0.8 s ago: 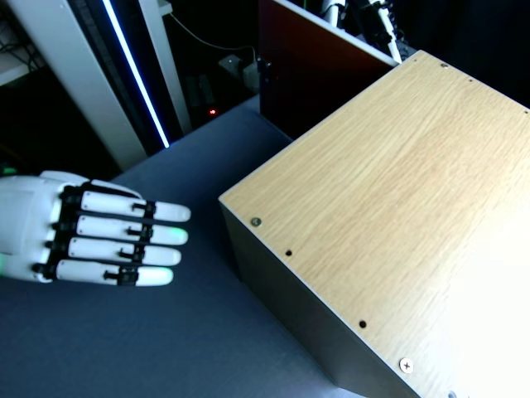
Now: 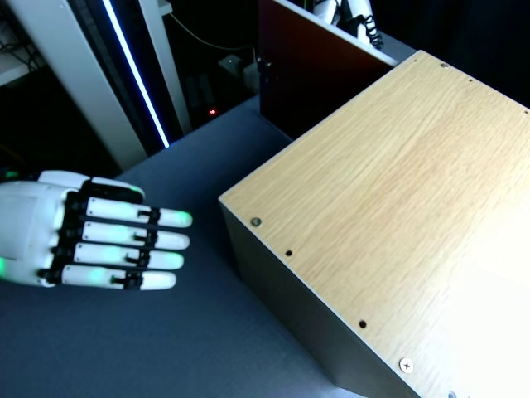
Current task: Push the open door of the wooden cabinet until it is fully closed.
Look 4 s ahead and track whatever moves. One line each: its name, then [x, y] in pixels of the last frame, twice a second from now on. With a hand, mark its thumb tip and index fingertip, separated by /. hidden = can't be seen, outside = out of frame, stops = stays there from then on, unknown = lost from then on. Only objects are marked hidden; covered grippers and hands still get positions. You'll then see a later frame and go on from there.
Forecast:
red-brown cabinet door: [318, 86] [310, 95] [301, 103] [293, 111] [289, 123] [294, 161] hidden hidden hidden
left robot hand: [143, 196]/[192, 220] [144, 195]/[193, 220] [144, 193]/[193, 220] [145, 192]/[194, 220] [144, 193]/[193, 221] [144, 196]/[192, 221] [141, 189]/[188, 210] [137, 182]/[184, 199] [134, 175]/[180, 187]
right robot hand: [319, 27]/[364, 55] [310, 33]/[353, 61] [301, 39]/[342, 68] [291, 46]/[331, 75] [287, 55]/[329, 82] [295, 72]/[335, 100] [305, 54]/[353, 92] [316, 36]/[371, 84] [326, 18]/[389, 76]

